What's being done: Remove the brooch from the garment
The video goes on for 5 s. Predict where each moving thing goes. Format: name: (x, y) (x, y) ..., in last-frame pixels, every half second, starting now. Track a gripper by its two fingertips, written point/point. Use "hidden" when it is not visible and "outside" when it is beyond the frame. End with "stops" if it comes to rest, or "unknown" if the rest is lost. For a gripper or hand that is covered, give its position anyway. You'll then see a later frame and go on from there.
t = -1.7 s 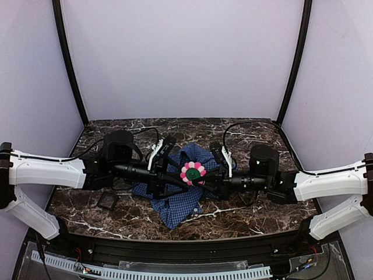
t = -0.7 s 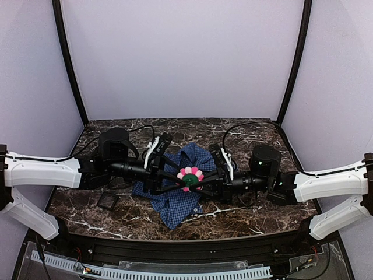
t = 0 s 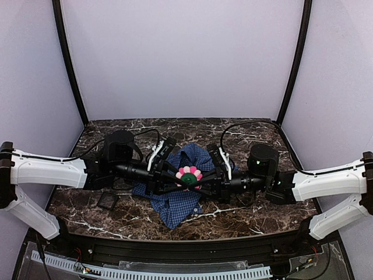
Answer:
pink flower brooch: (189, 178) (188, 175) (187, 170) (187, 166) (187, 166) (187, 167) (187, 167) (186, 170) stops
left gripper: (188, 187)/(188, 184) (187, 182)/(186, 180) (187, 178)/(187, 175) (187, 174)/(187, 172) (187, 174)/(187, 171) (187, 174)/(187, 172) (188, 175)/(188, 173) (187, 177)/(187, 175) stops
right gripper: (189, 187)/(190, 185) (190, 187)/(194, 179) (193, 185)/(198, 174) (188, 192)/(190, 186) (185, 192)/(187, 188) (185, 189)/(186, 185) (185, 185)/(186, 183) (185, 184)/(186, 182) (185, 185)/(186, 182) (184, 188)/(188, 180) (192, 184)/(198, 167)

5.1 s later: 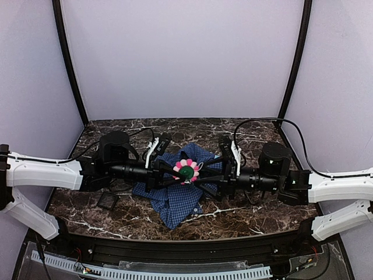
pink flower brooch: (186, 171) (187, 176) (187, 177) (186, 178) (186, 180) (187, 170) (188, 160) (188, 153) (188, 151) (188, 151) (185, 154)
left gripper: (185, 179)/(185, 177) (186, 184)/(186, 181) (186, 185)/(186, 182) (186, 186)/(186, 184) (185, 187)/(185, 184) (181, 187)/(179, 176) (177, 187)/(173, 166) (181, 175)/(172, 154) (190, 172)/(178, 148) (193, 176)/(181, 149) (191, 171)/(180, 147)
right gripper: (194, 183)/(200, 166) (188, 183)/(195, 168) (186, 184)/(194, 171) (186, 184)/(193, 173) (186, 183)/(190, 176) (188, 173)/(192, 168) (191, 162)/(194, 160) (190, 156)/(193, 153) (190, 154)/(193, 151) (189, 153)/(192, 151) (187, 157)/(190, 154)

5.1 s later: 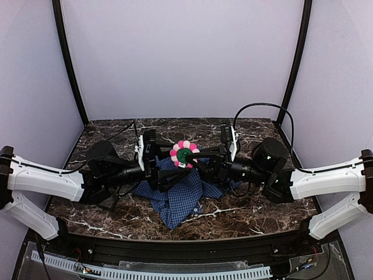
pink flower brooch: (185, 155) (185, 155) (185, 160) (186, 165) (186, 166) (187, 162) (187, 161) stops
left gripper: (191, 170)/(180, 146) (188, 166)/(180, 149) (187, 168)/(181, 157) (187, 172)/(182, 164) (186, 184)/(181, 160) (188, 183)/(180, 154) (191, 178)/(182, 150) (192, 179)/(182, 150) (191, 178)/(181, 153) (189, 175)/(181, 156) (189, 172)/(182, 158)
right gripper: (186, 157)/(189, 155) (186, 157)/(189, 155) (186, 163)/(189, 160) (186, 169)/(190, 165) (188, 169)/(191, 165) (189, 165)/(192, 162) (189, 164)/(192, 161) stops

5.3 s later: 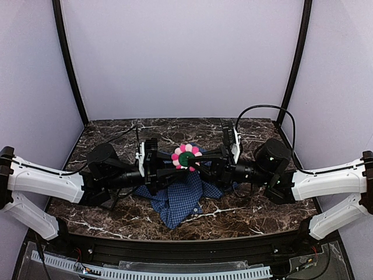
pink flower brooch: (186, 158) (186, 158) (187, 157) (187, 158) (188, 161) (189, 166) (188, 173) (188, 180) stops
left gripper: (188, 171)/(182, 159) (189, 170)/(182, 157) (190, 168)/(184, 156) (191, 168)/(185, 158) (191, 171)/(186, 162) (193, 175)/(188, 168) (193, 182)/(188, 176) (193, 189)/(188, 183) stops
right gripper: (188, 161)/(191, 158) (188, 161)/(191, 158) (188, 160)/(191, 157) (189, 161)/(191, 158) (189, 165)/(192, 161) (190, 170)/(193, 166) (190, 177)/(193, 173) (189, 183)/(192, 180) stops

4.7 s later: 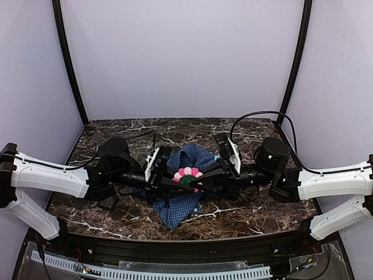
pink flower brooch: (188, 180) (188, 179) (188, 178) (189, 178) (192, 177) (191, 174) (189, 173) (188, 175) (187, 179) (187, 177) (190, 170)
left gripper: (193, 190)/(188, 183) (193, 189)/(188, 183) (193, 188)/(188, 182) (194, 188)/(189, 182) (196, 187)/(191, 181) (196, 184)/(191, 178) (193, 183)/(189, 177) (191, 184)/(187, 179) (190, 188)/(186, 182) (188, 188)/(184, 179) (186, 187)/(181, 166)
right gripper: (189, 184)/(192, 180) (189, 183)/(192, 180) (191, 182)/(193, 179) (192, 182)/(195, 178) (193, 181)/(196, 178) (194, 178)/(196, 174) (191, 176)/(194, 173) (190, 178)/(192, 175) (189, 182)/(191, 179) (189, 180)/(191, 177) (192, 173)/(194, 170)

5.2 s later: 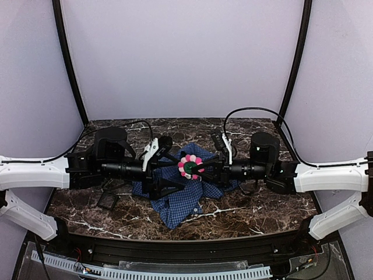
pink flower brooch: (191, 167) (191, 172) (191, 173) (191, 172) (189, 154) (185, 116) (181, 122) (183, 133) stops
left gripper: (185, 187)/(180, 162) (177, 180)/(170, 157) (185, 177)/(182, 166) (190, 174)/(190, 171) (190, 154)/(189, 152) (185, 116)/(185, 113) (183, 120)/(182, 118) (184, 131)/(183, 129) (186, 132)/(184, 129) (187, 129)/(186, 127) (188, 128)/(187, 126)
right gripper: (192, 170)/(195, 167) (192, 175)/(195, 172) (193, 176)/(195, 173) (192, 176)/(195, 173) (193, 160)/(195, 156) (197, 124)/(199, 118) (199, 113)/(200, 109) (189, 133)/(190, 130) (186, 140)/(188, 137) stops

